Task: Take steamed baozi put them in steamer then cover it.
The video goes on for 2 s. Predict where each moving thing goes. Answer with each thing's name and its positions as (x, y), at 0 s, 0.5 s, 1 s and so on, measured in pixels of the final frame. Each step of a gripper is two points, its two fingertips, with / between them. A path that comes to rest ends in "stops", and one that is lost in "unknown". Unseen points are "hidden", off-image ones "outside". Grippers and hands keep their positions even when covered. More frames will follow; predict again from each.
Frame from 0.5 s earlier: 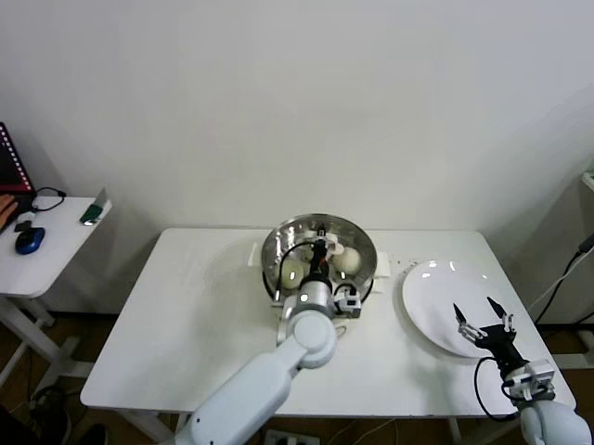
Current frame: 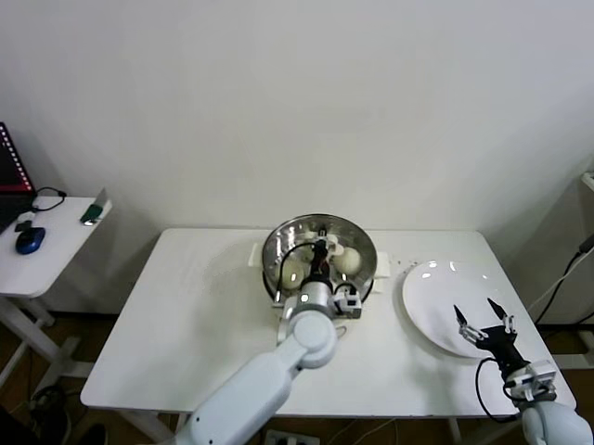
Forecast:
robot's left gripper: (323, 225)/(323, 229) (321, 218)/(322, 238) (295, 222)/(301, 250) (197, 226)/(225, 250) (158, 264)/(198, 275)
robot's right gripper: (489, 300)/(454, 306) (489, 300)/(455, 305) (486, 297)/(452, 302) (479, 295)/(446, 301) (477, 293)/(443, 299)

